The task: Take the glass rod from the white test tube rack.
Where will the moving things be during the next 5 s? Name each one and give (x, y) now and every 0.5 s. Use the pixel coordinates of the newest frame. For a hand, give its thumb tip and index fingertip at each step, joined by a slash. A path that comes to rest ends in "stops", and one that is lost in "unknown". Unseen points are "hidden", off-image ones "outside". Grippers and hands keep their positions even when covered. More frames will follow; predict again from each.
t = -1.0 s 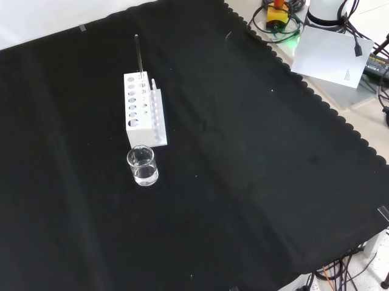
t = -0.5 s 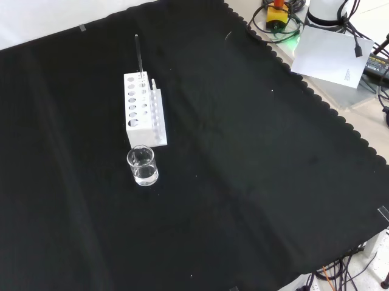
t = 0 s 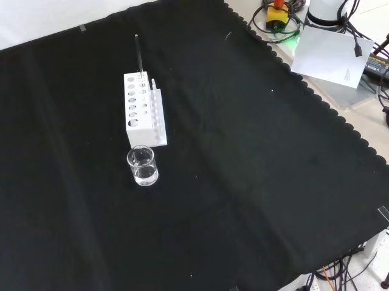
white five-fingered robot hand: outside outside outside outside outside outside (143, 8)/(101, 0) (146, 16)/(106, 11) (148, 22)/(115, 20) (150, 28)/(123, 28) (150, 39)/(126, 41)

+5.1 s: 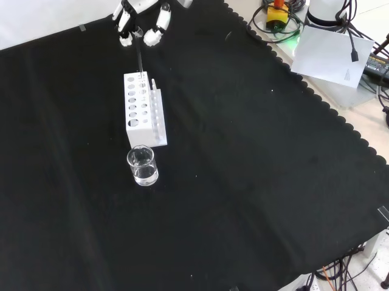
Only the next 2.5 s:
thin glass rod: (140, 65) (140, 65) (142, 65) (142, 61) (139, 42) (142, 28)
white five-fingered robot hand: (150, 41)/(126, 43) (144, 41)/(127, 44) (145, 40)/(133, 42) (146, 34)/(137, 35) (144, 15)/(136, 14) outside

